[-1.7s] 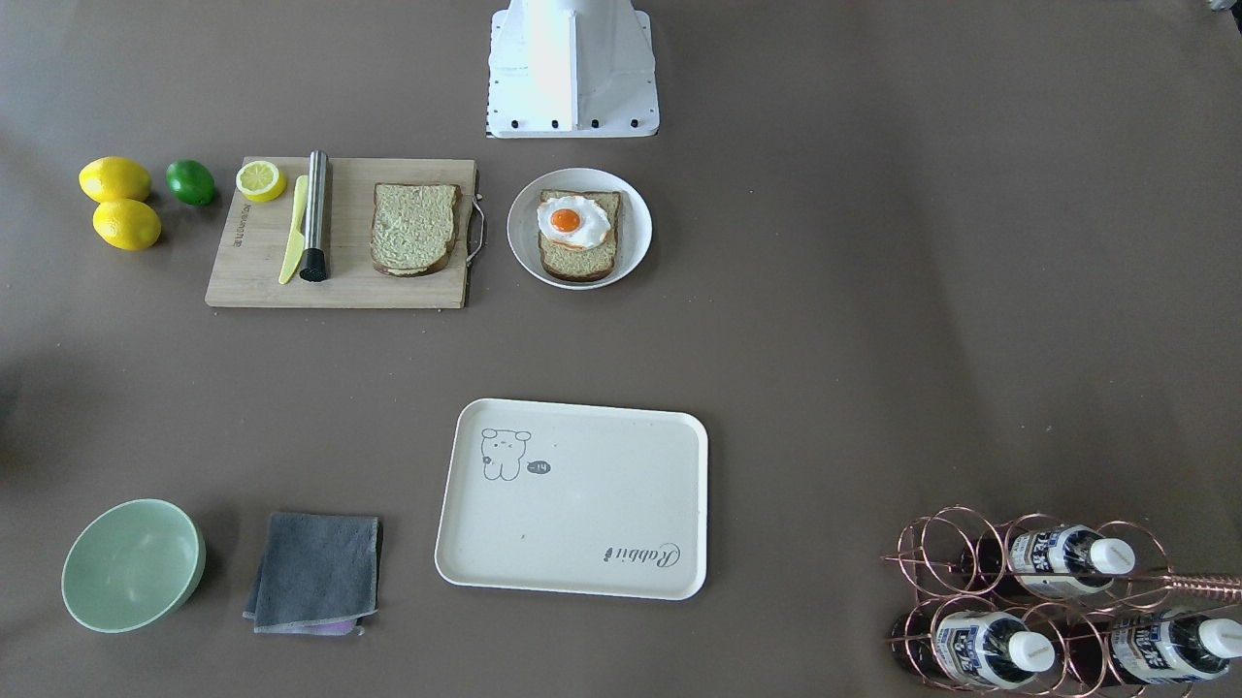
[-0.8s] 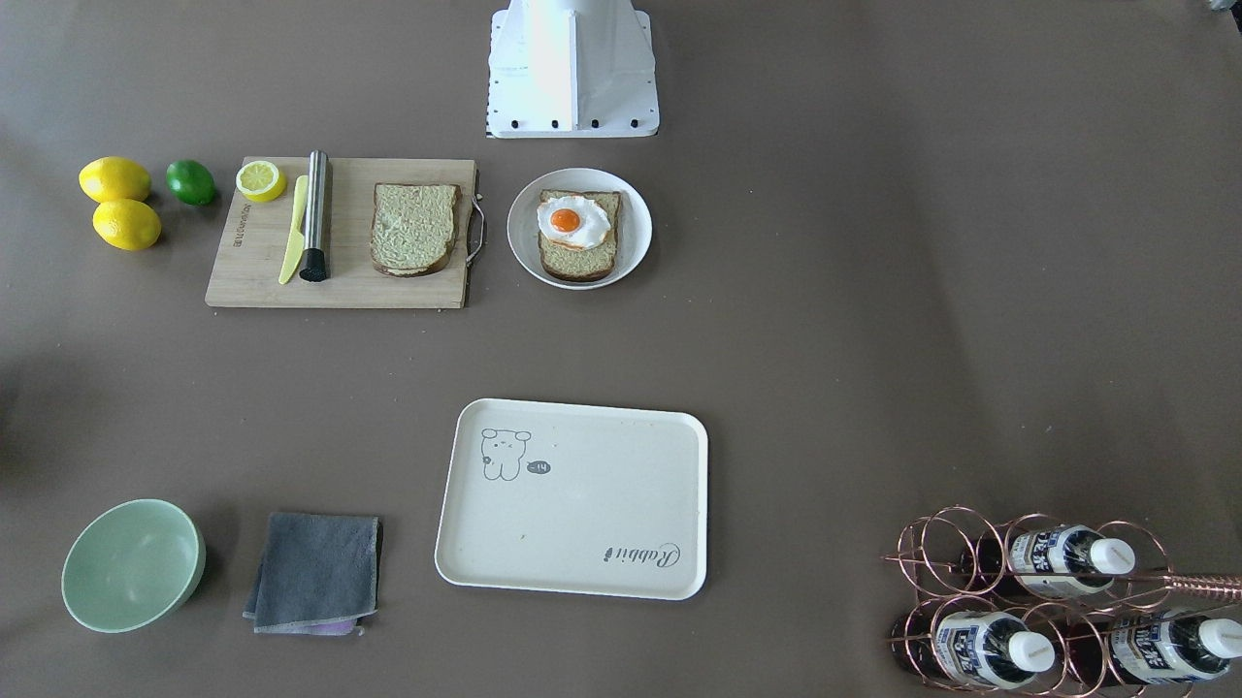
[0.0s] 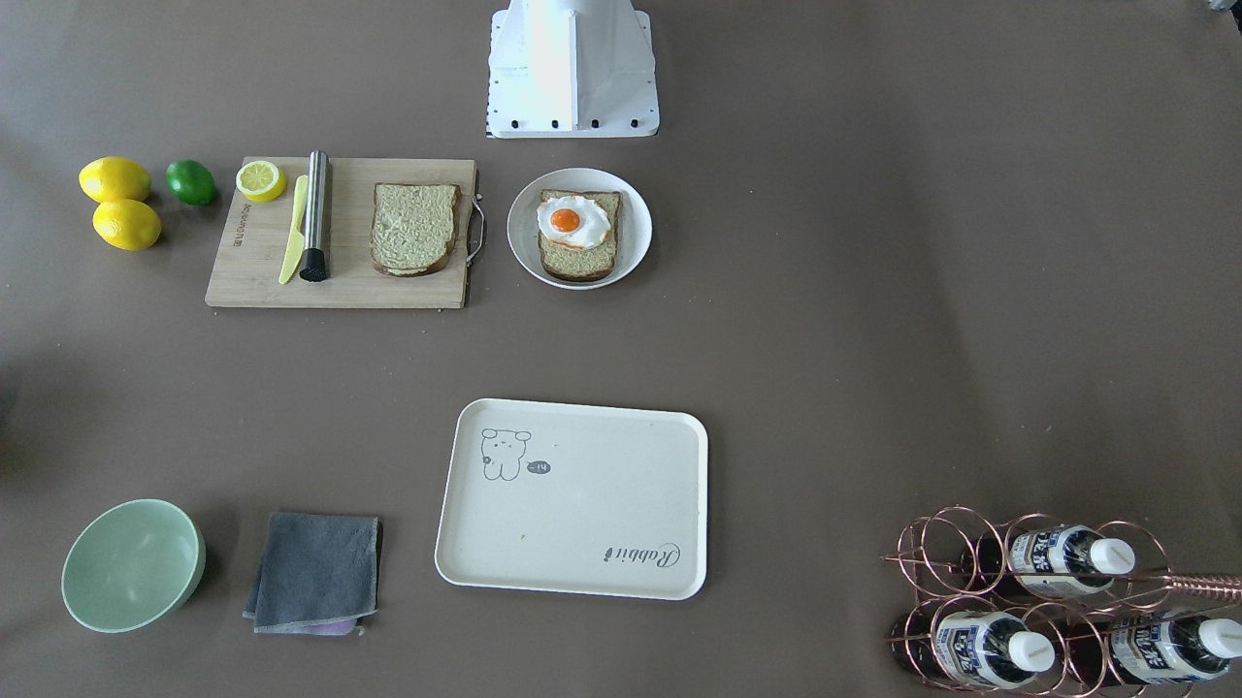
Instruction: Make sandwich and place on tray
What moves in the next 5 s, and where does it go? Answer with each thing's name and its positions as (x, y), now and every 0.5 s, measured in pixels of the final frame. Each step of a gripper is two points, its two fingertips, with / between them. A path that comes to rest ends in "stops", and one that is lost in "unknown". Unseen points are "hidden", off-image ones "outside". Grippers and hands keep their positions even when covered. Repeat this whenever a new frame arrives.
robot's left gripper: outside outside outside outside outside outside outside outside/(1154, 361) (1040, 373)/(960, 346) (917, 329)/(841, 303) (901, 325)/(825, 299)
robot's right gripper: outside outside outside outside outside outside outside outside (115, 274)/(39, 286) (278, 233)/(214, 242) (372, 200)/(313, 207)

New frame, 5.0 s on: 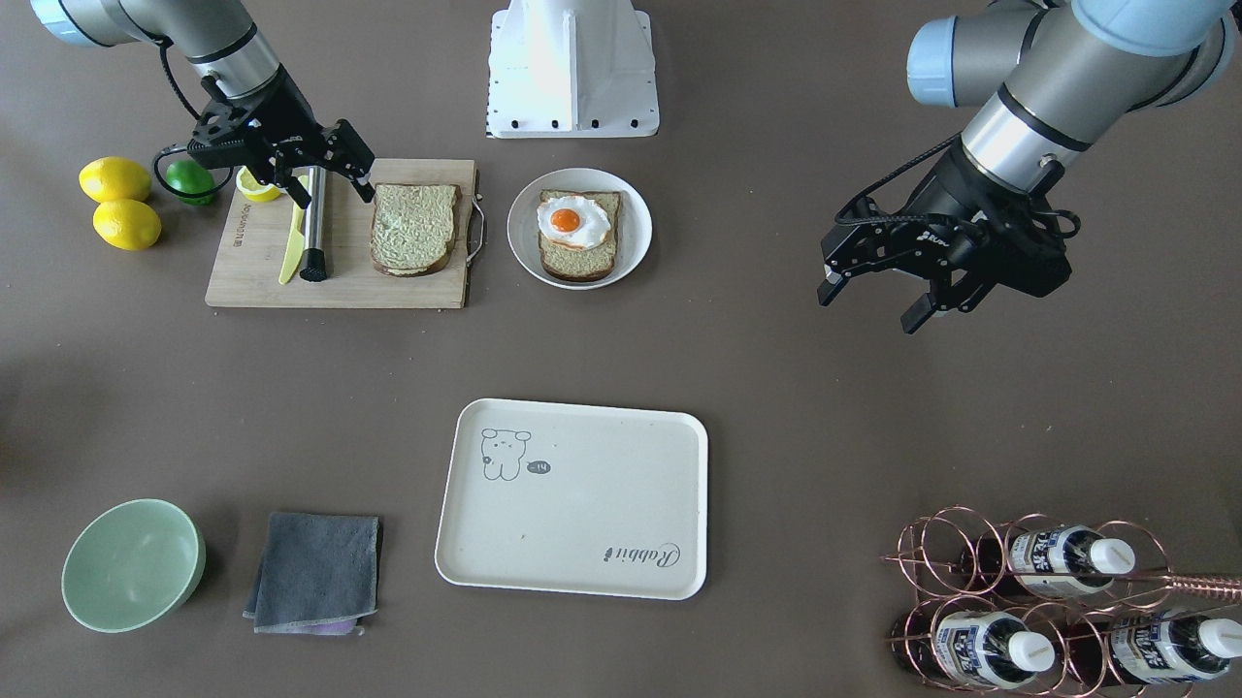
plain bread slice: (413, 229) (413, 229) (413, 229) (413, 229) (413, 226) (419, 220) (448, 212) (477, 205) (512, 207) (549, 212) (573, 216)
robot's right gripper: (368, 201)/(310, 208) (389, 197)/(345, 202) (389, 204)/(350, 208) (399, 198)/(360, 202) (400, 196)/(369, 199) (389, 197)/(382, 198) (393, 185)/(387, 186) (433, 169)/(430, 169) (496, 162)/(493, 163) (536, 167)/(533, 167) (547, 169)/(545, 169)

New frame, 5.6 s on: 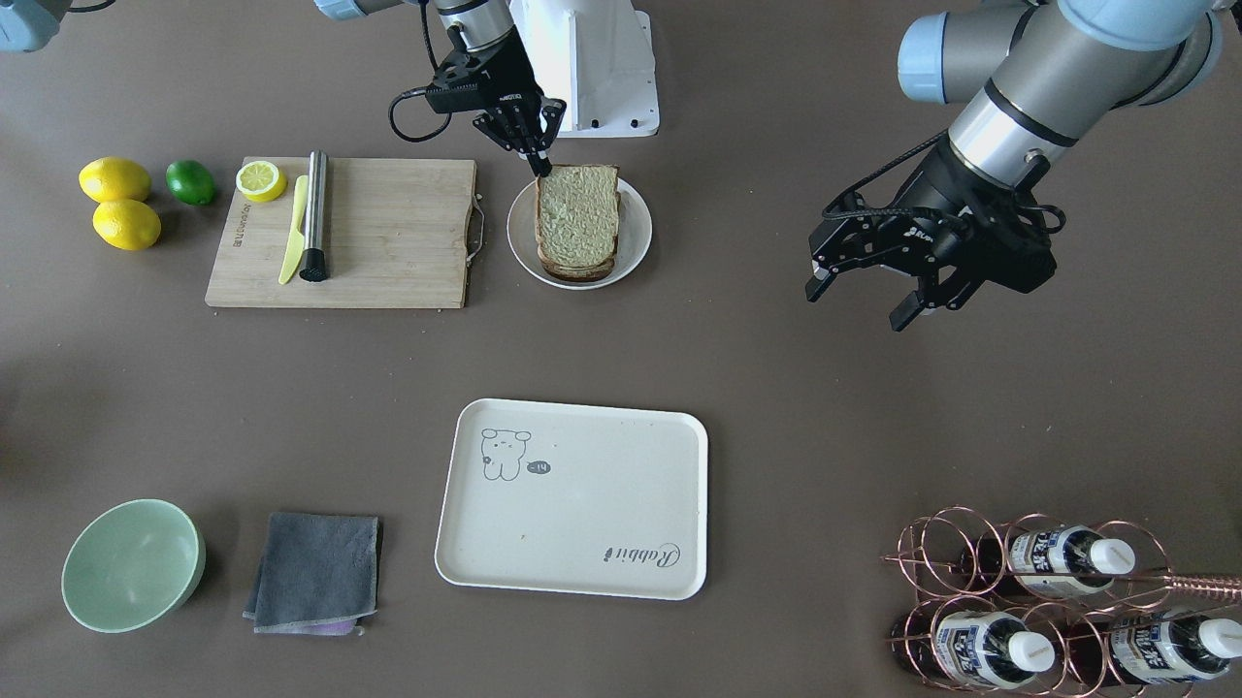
robot's left gripper: (890, 323)/(814, 296) (890, 323)/(814, 295) (879, 319)/(804, 292) (830, 303)/(759, 283) (771, 284)/(704, 269) (742, 269)/(680, 256) (725, 252)/(665, 240) (708, 236)/(655, 224) (679, 227)/(652, 220) (667, 222)/(643, 216) (656, 228)/(635, 222)
robot's right gripper: (548, 174)/(545, 174) (554, 176)/(525, 179) (534, 203)/(473, 208) (382, 321)/(307, 320) (145, 398)/(48, 409) outside outside outside outside stops

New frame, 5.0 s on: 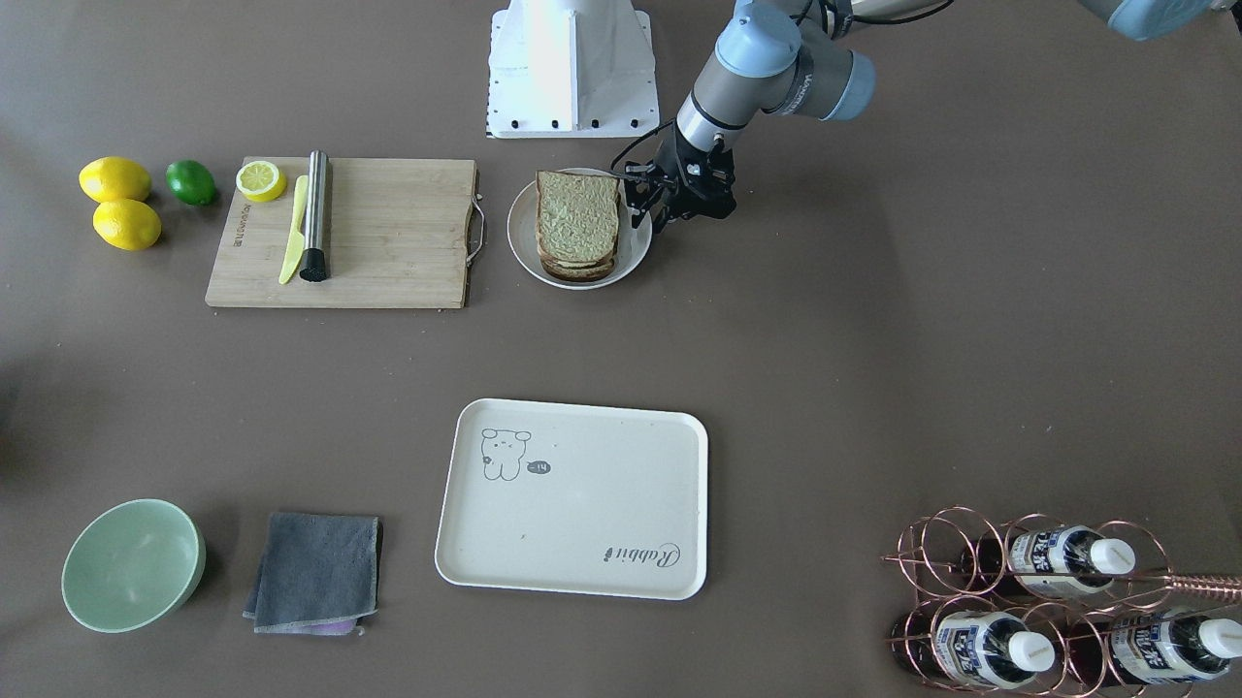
plain bread slice: (576, 219) (576, 217) (572, 240) (572, 267) (572, 362) (571, 458) (566, 471) (561, 473) stops
round white plate: (578, 229) (578, 229) (576, 250) (576, 277) (577, 370) (578, 464) (571, 477) (563, 479) stops
dark-crusted bread slice: (578, 235) (576, 235) (576, 256) (574, 285) (574, 379) (574, 473) (568, 486) (561, 487) stops
robot's left gripper: (657, 227)/(635, 222) (647, 230)/(644, 229) (648, 245)/(646, 245) (655, 273)/(653, 272) (664, 362)/(662, 362) (669, 451)/(667, 451) (657, 475)/(654, 475) (640, 467)/(637, 467) (683, 473)/(636, 465) (763, 425)/(694, 410) (873, 326)/(801, 310)

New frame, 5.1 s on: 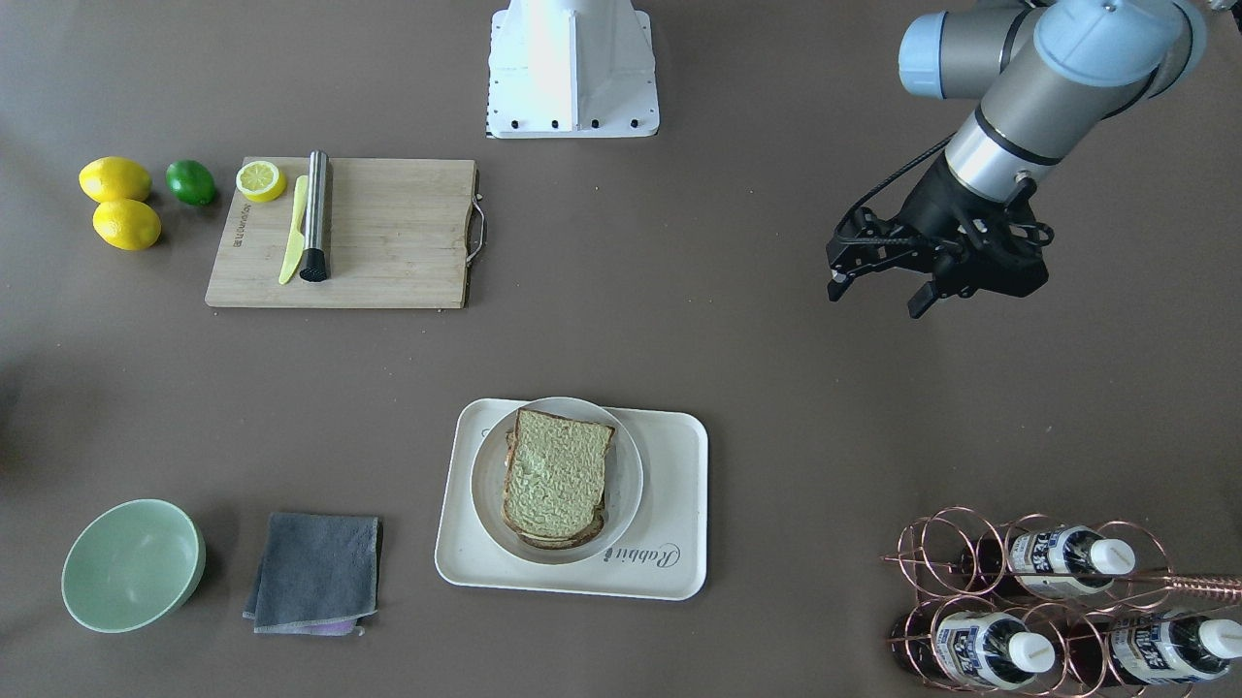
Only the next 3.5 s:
robot's left gripper: (911, 311)/(838, 295) (1133, 270)/(1057, 249) outside/(1215, 223) outside outside stops

